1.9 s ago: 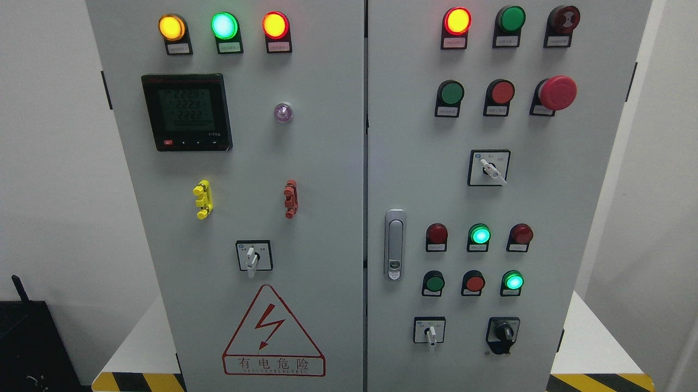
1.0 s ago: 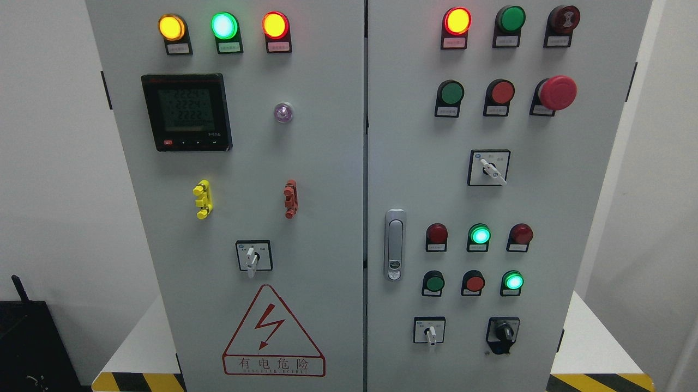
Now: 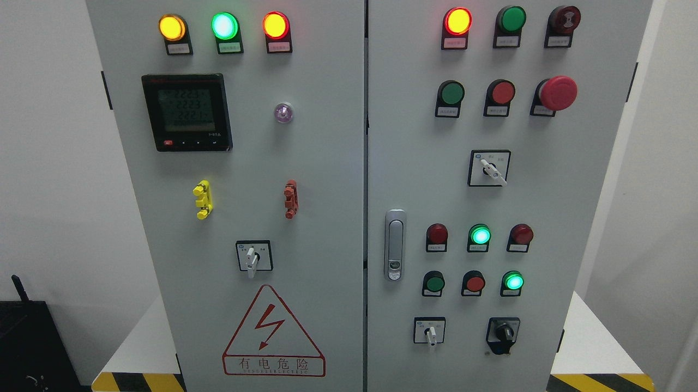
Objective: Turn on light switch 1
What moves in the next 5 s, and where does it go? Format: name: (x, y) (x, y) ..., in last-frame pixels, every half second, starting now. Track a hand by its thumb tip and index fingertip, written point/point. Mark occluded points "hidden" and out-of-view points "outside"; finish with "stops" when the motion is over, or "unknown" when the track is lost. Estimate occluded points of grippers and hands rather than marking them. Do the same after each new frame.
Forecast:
grey five-fingered robot hand: outside outside outside outside outside outside (242, 318)/(227, 315) (245, 306)/(229, 304) (248, 294)/(232, 294) (251, 284)/(235, 285) (254, 275)/(238, 279)

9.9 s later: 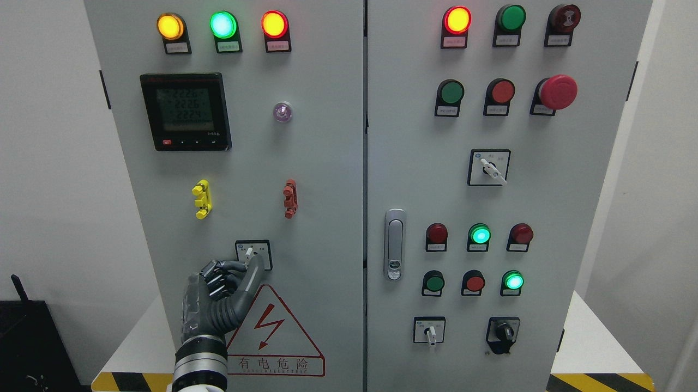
grey five-fingered robot hand: (257, 258)/(246, 267) (257, 258)/(246, 267) (258, 257)/(247, 267) (258, 256)/(247, 266) (256, 255)/(246, 265) (250, 253)/(242, 264) (250, 251)/(242, 264) (255, 251)/(245, 265) (257, 263)/(244, 277) (248, 324)/(235, 333) outside

